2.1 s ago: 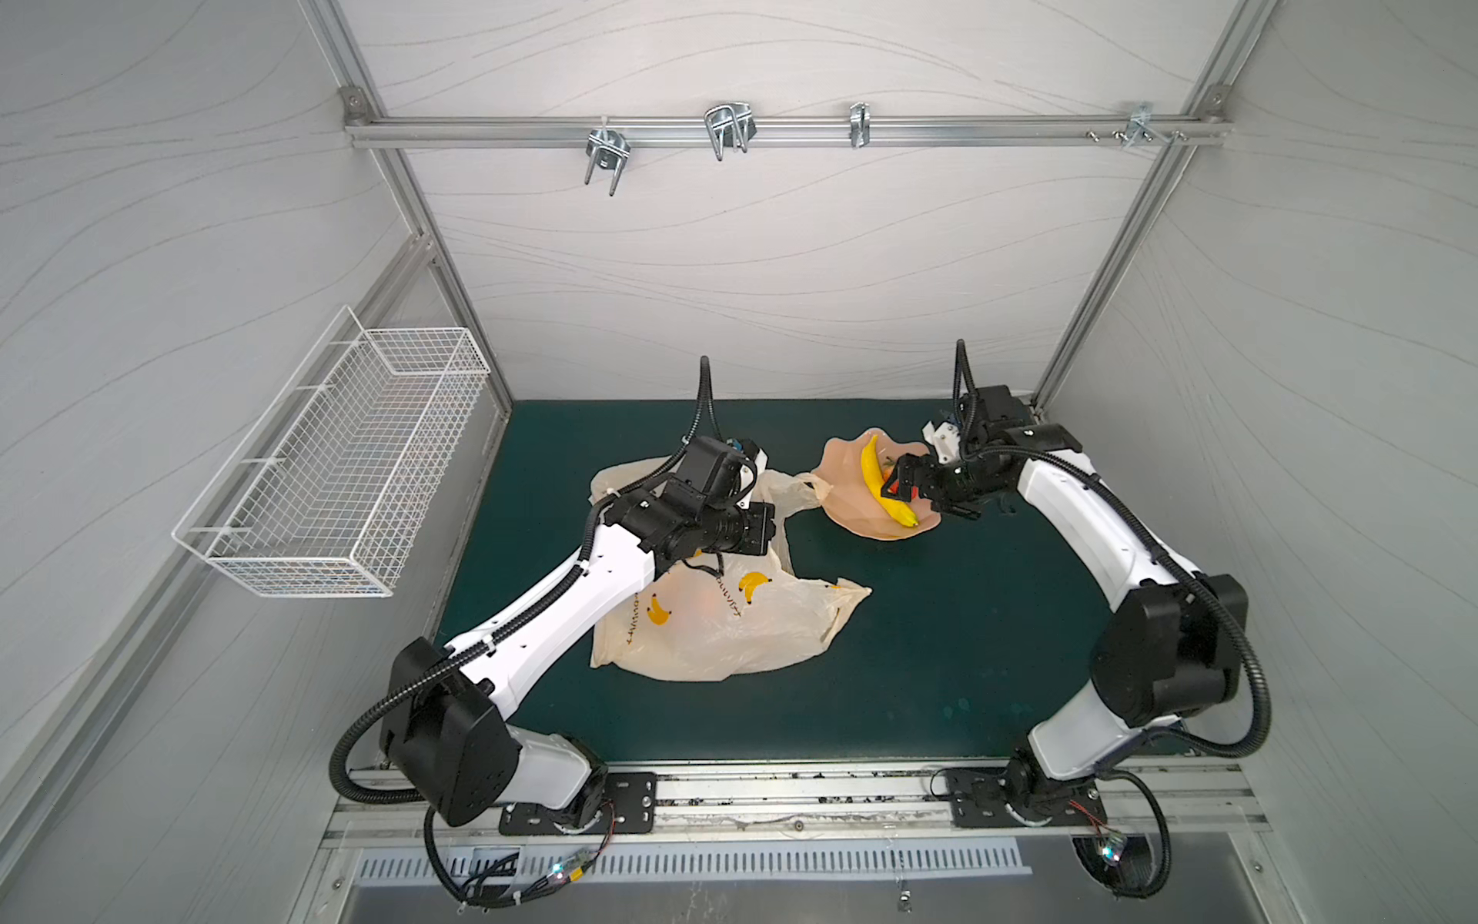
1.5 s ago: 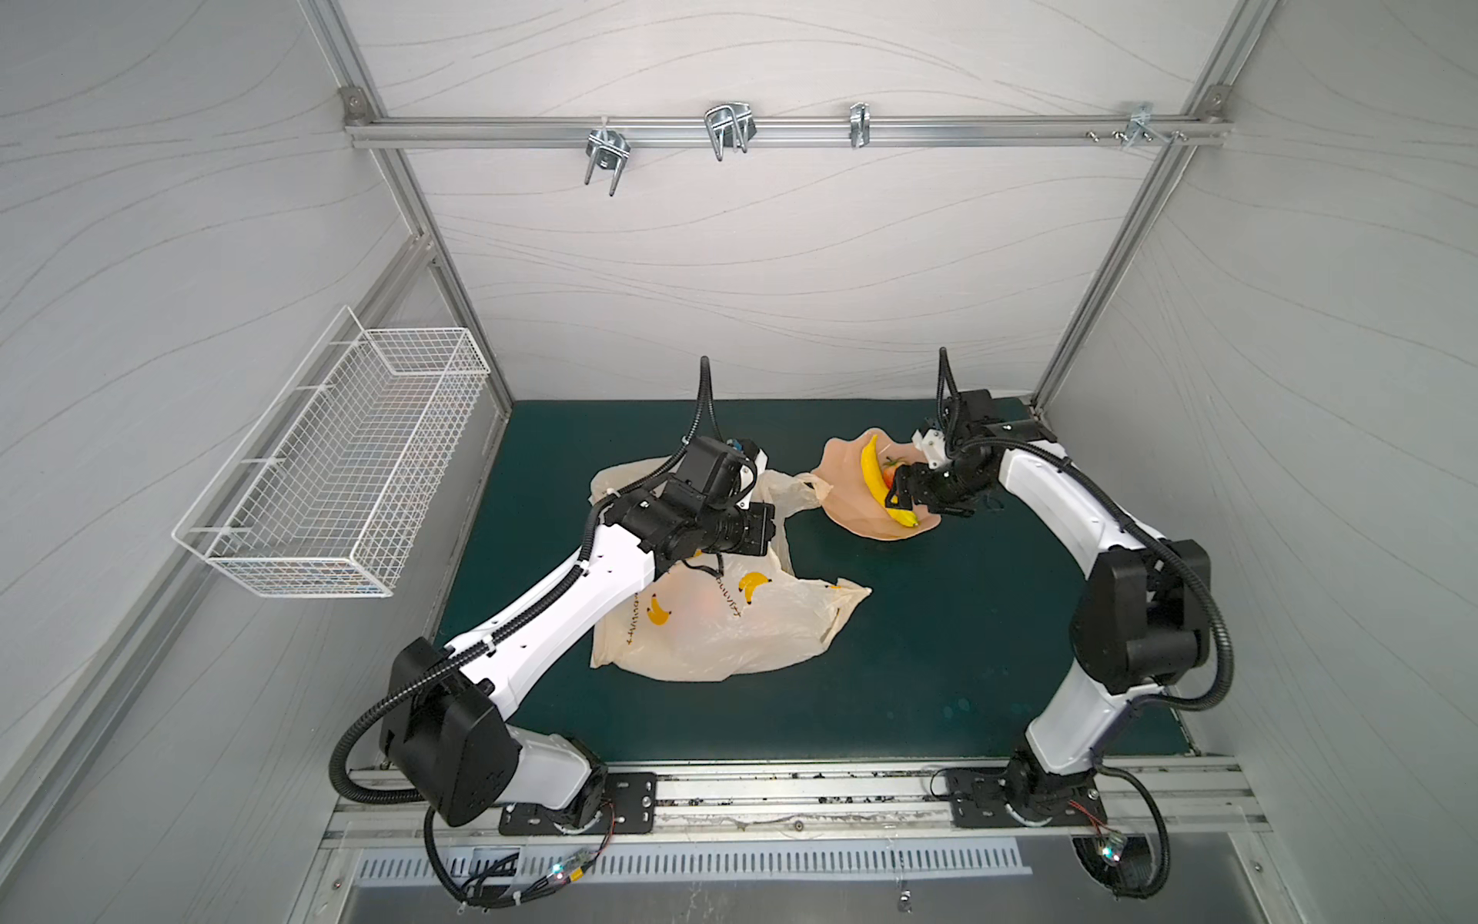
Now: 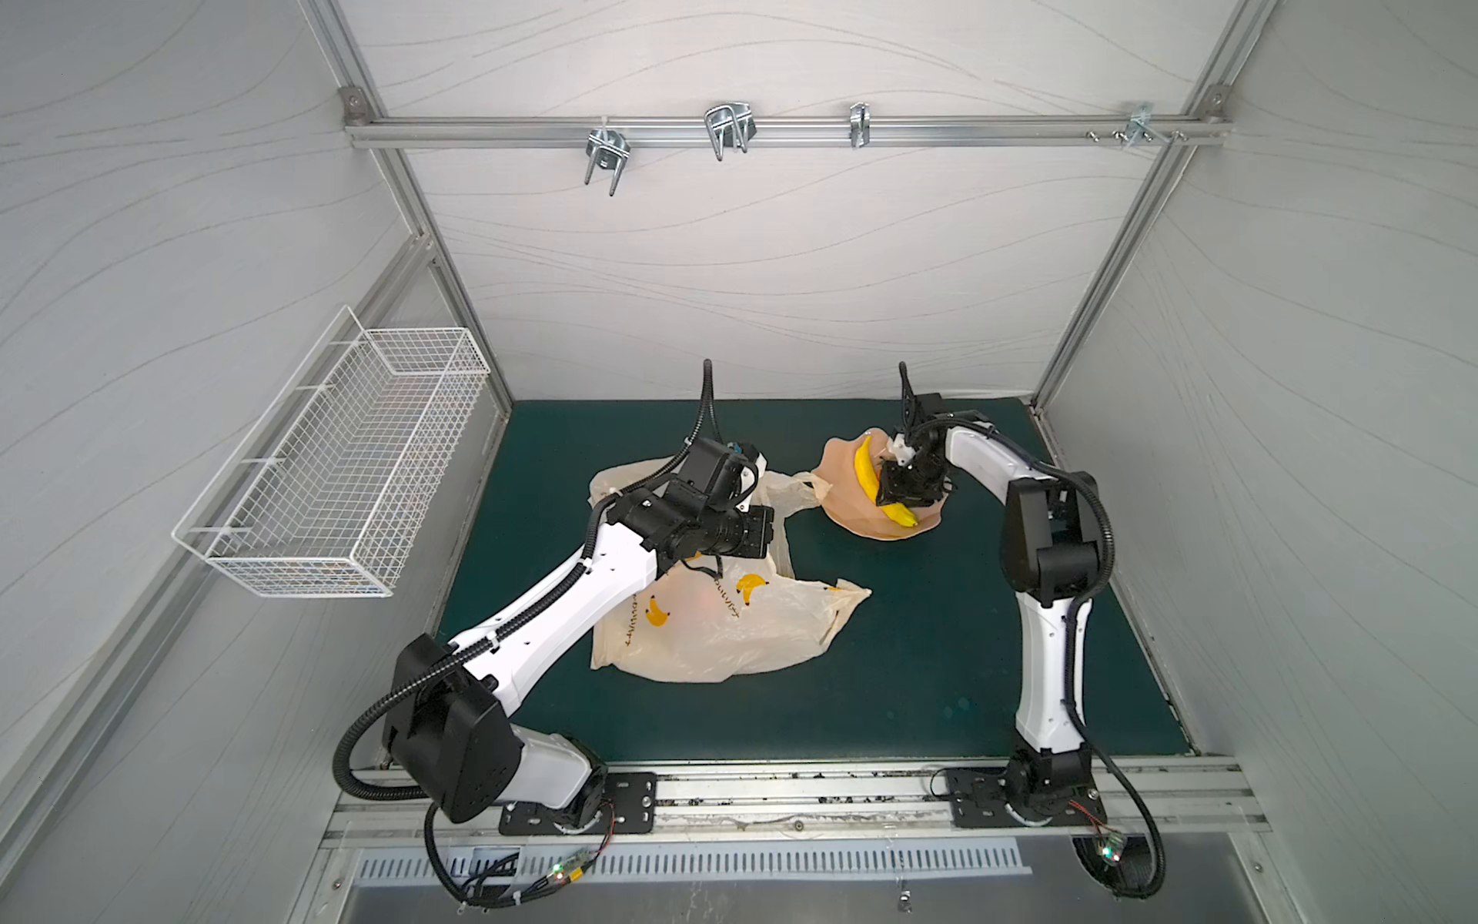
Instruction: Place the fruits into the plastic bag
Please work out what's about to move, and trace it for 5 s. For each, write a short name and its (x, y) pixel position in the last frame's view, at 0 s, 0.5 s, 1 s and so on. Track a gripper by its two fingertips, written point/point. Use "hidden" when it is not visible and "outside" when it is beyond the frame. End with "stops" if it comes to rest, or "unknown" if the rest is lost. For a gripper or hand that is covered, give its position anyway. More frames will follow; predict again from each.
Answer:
yellow banana: (878, 485) (883, 487) (886, 474) (888, 458) (891, 452) (896, 474) (896, 514) (891, 528) (869, 533) (828, 541) hidden
robot's right gripper: (878, 503)/(898, 505) (879, 506)/(891, 507) (881, 496)/(893, 498) (881, 478)/(892, 480) (883, 466)/(892, 472) (885, 488)/(891, 497) (885, 527)/(889, 537) (884, 537)/(887, 547) (864, 545)/(867, 555) (826, 552)/(830, 561) (775, 563)/(780, 571)

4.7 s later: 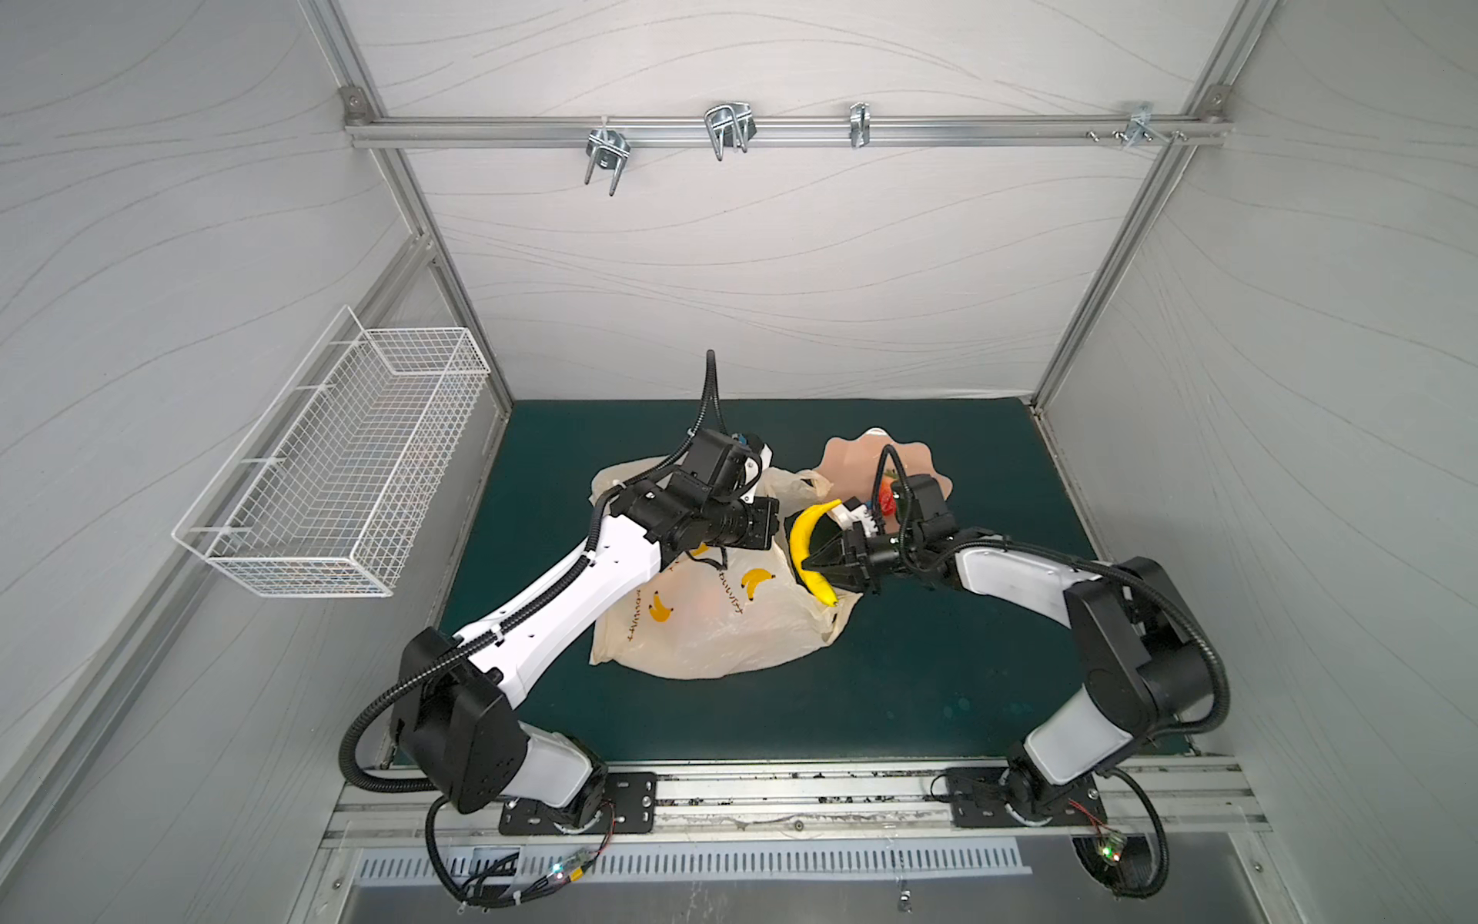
robot's right gripper: (802, 566)/(806, 574) (750, 566)/(755, 574) (702, 580)/(707, 590) (680, 591)/(687, 604) (678, 582)/(696, 615) (699, 575)/(720, 615) (713, 564)/(732, 605) (740, 555)/(758, 597) (783, 525)/(798, 568) (822, 504)/(835, 547) (856, 493)/(880, 528)

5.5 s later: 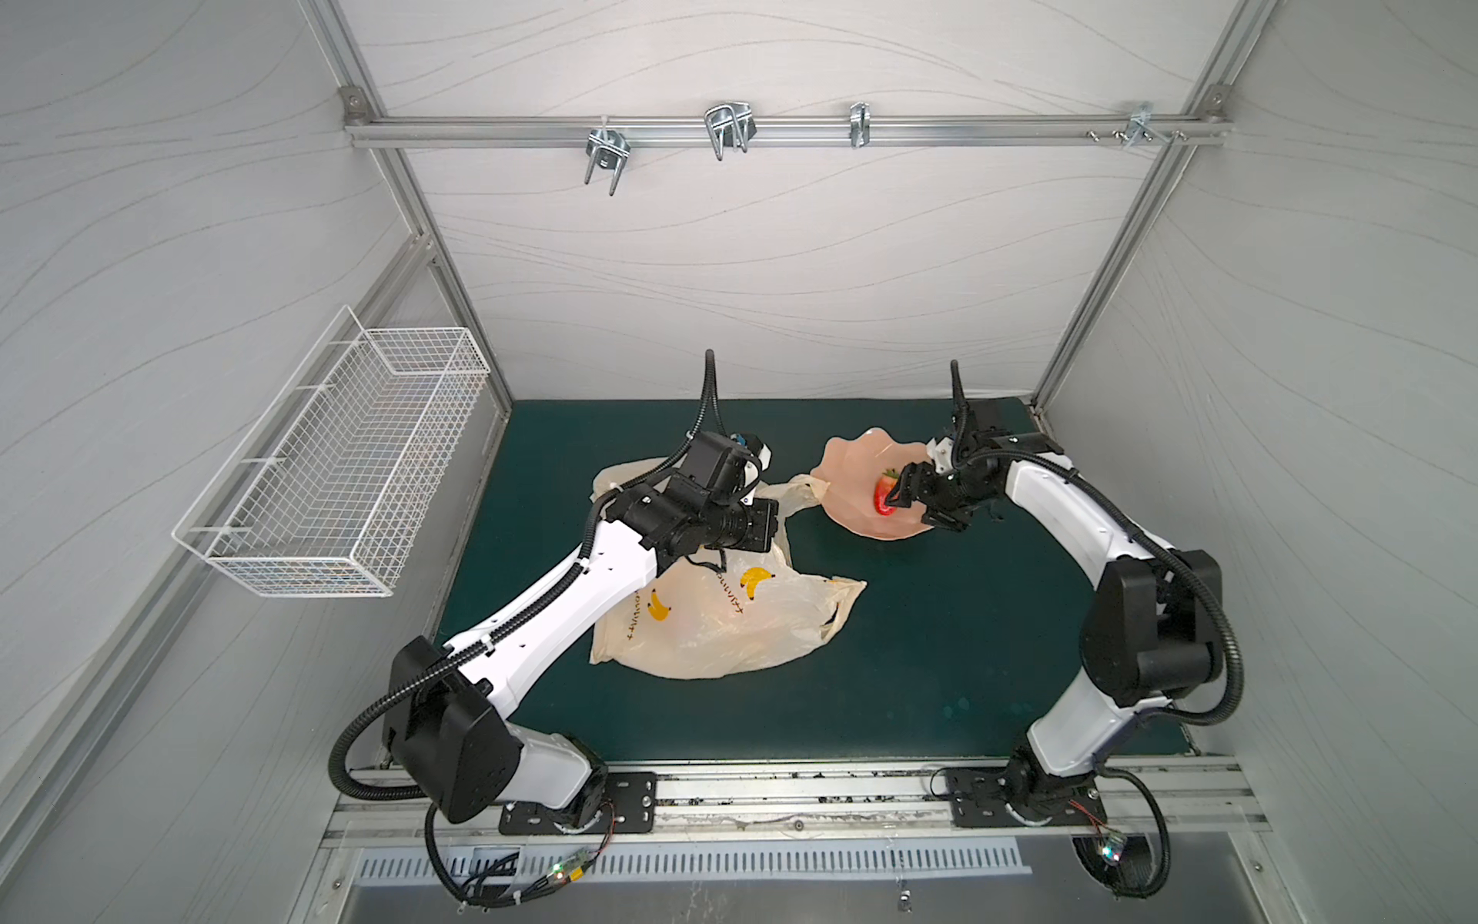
red strawberry: (889, 492) (889, 492) (889, 492) (889, 492) (889, 489) (889, 483) (889, 476) (888, 475) (895, 497) (903, 522) (906, 542)
robot's right gripper: (887, 502)/(920, 518) (898, 501)/(933, 510) (890, 511)/(926, 519) (881, 494)/(917, 503) (873, 486)/(906, 494) (879, 490)/(902, 495) (882, 484)/(905, 489) (878, 446)/(899, 456) (887, 478)/(903, 494) (900, 515)/(912, 534) (903, 534)/(913, 554)

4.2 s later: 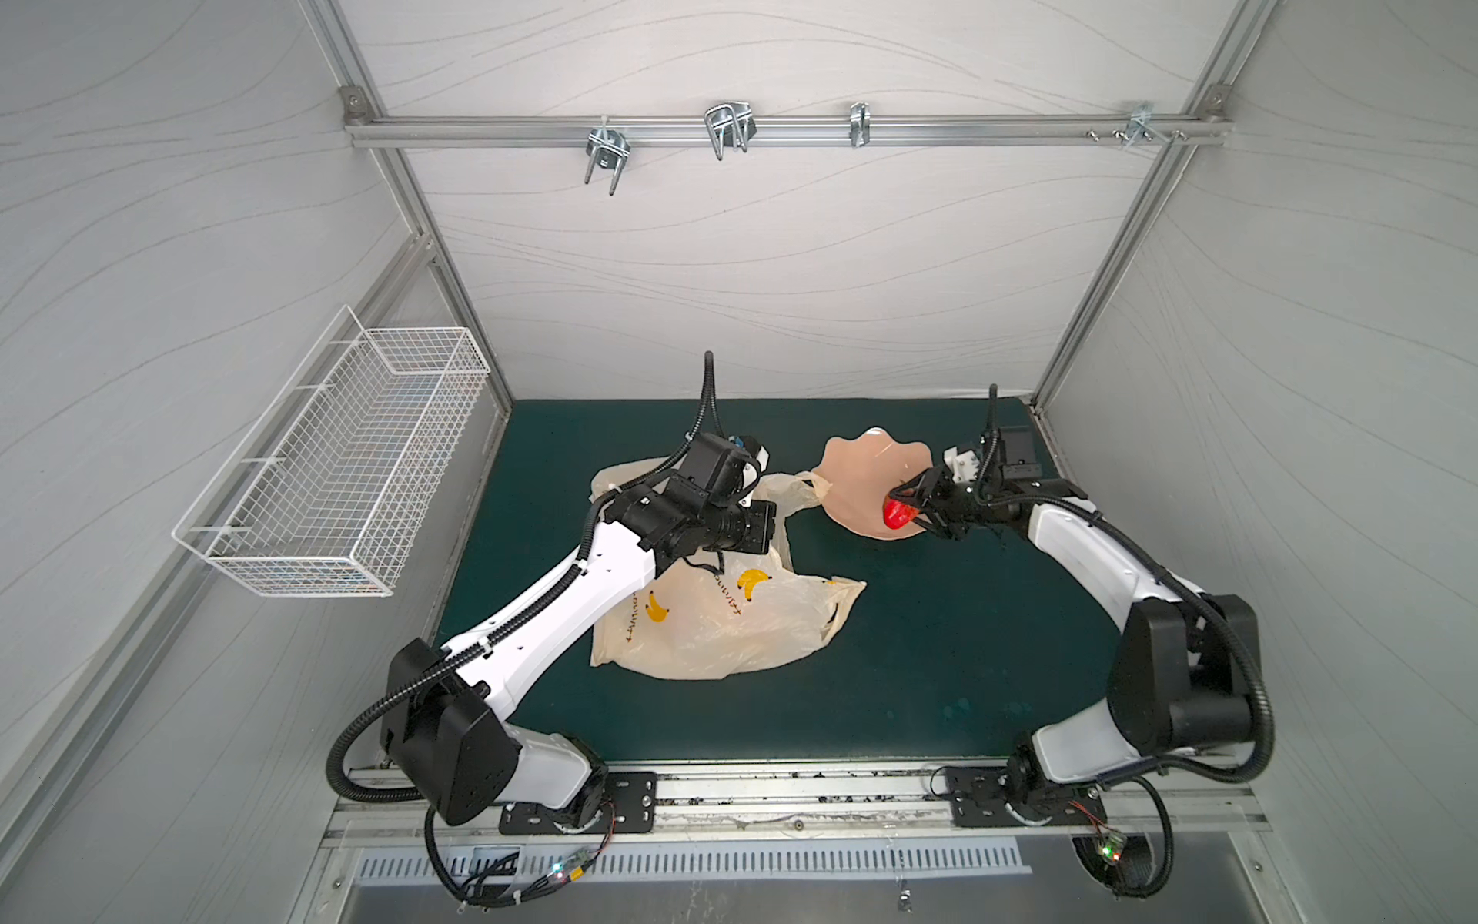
red strawberry: (901, 511) (904, 530) (908, 550) (883, 550) (858, 550) (824, 554) hidden hidden hidden hidden hidden
robot's right gripper: (893, 495)/(907, 512) (901, 525)/(912, 545) (903, 531)/(911, 551) (897, 528)/(903, 548) (859, 531)/(867, 551) (814, 534)/(823, 552) (769, 547)/(779, 564) (710, 566)/(721, 584) (678, 576)/(693, 596) (673, 574)/(700, 611) (696, 571)/(722, 610)

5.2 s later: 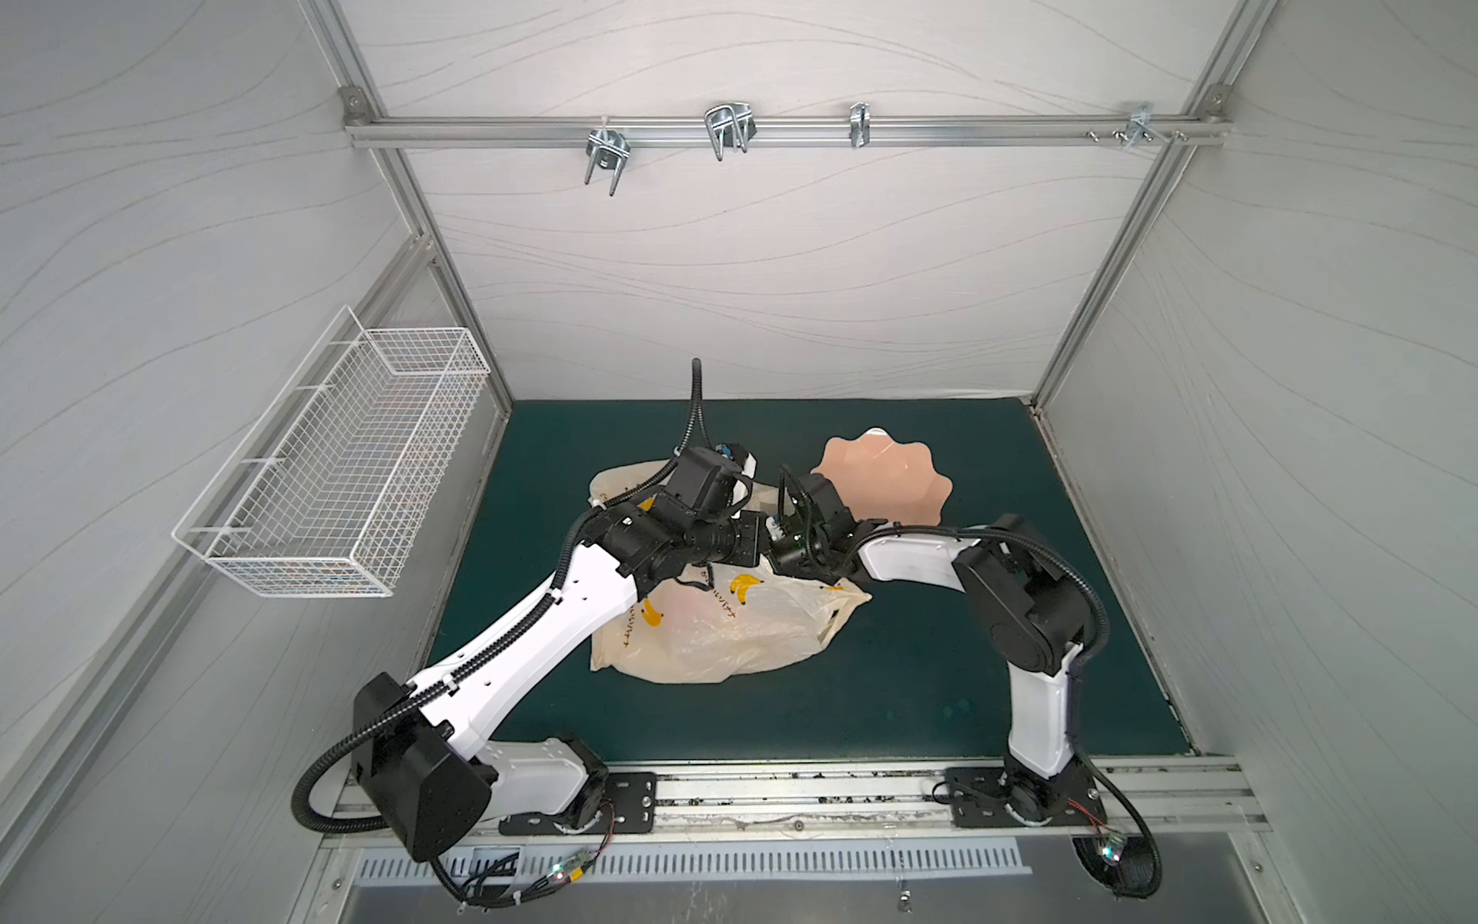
robot's left gripper: (761, 534)/(761, 534) (764, 531)/(764, 531) (759, 534)/(759, 534) (759, 537)/(759, 537) (759, 541)/(759, 541) (759, 542)/(759, 542) (760, 542)/(760, 542) (756, 500)/(783, 505) (776, 438)/(818, 456) (795, 453)/(828, 478) (802, 464)/(829, 493)
robot's right gripper: (706, 561)/(730, 601) (746, 530)/(770, 569) (794, 532)/(818, 559) (844, 564)/(867, 578) (849, 610)/(872, 618) (829, 612)/(850, 617) (829, 594)/(833, 594) (825, 603)/(825, 603) (826, 605)/(826, 605) (828, 613)/(828, 613) (829, 619)/(829, 619)

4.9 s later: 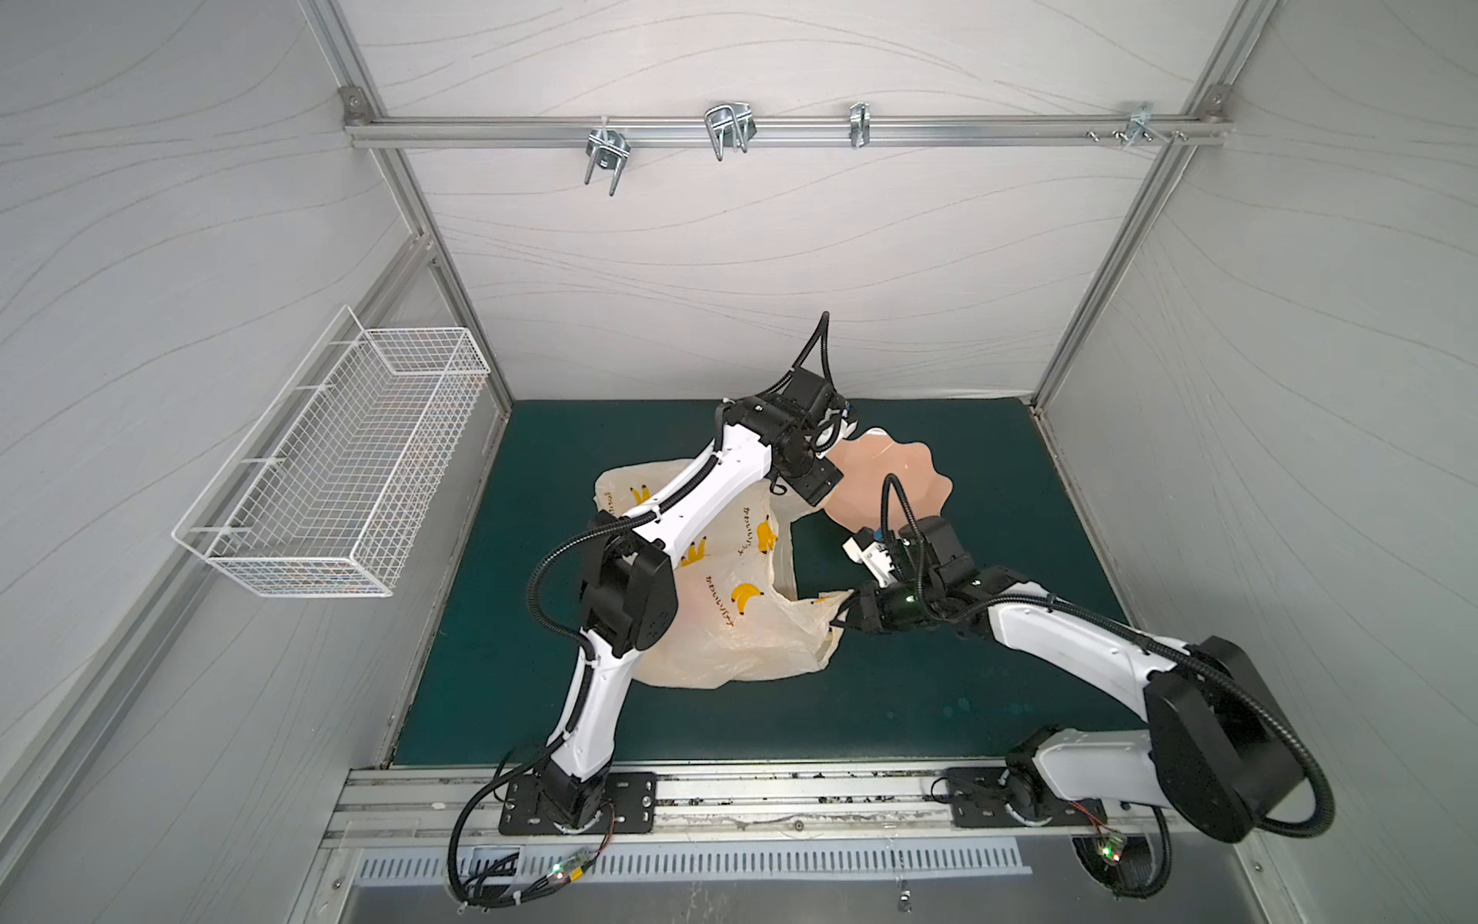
banana-print plastic bag: (709, 580) (708, 578) (707, 576) (702, 520) (698, 484) (702, 521) (700, 494) (698, 452) (717, 427) (718, 413) (718, 413)
robot's left gripper: (802, 462)/(830, 491) (809, 473)/(827, 493) (819, 470)/(819, 470) (683, 334)/(683, 334) (571, 348)/(571, 348) (594, 419)/(594, 419) (599, 370)/(600, 370) (603, 311)/(603, 311) (613, 364)/(617, 362) (529, 346)/(586, 314) (572, 529)/(632, 509)
robot's right gripper: (829, 619)/(829, 619) (827, 618)/(827, 618) (823, 605)/(823, 605) (810, 504)/(810, 504) (772, 429)/(772, 429) (784, 463)/(784, 463) (783, 410)/(783, 410) (788, 330)/(788, 330) (794, 349)/(797, 351) (843, 322)/(870, 336) (939, 457)/(990, 467)

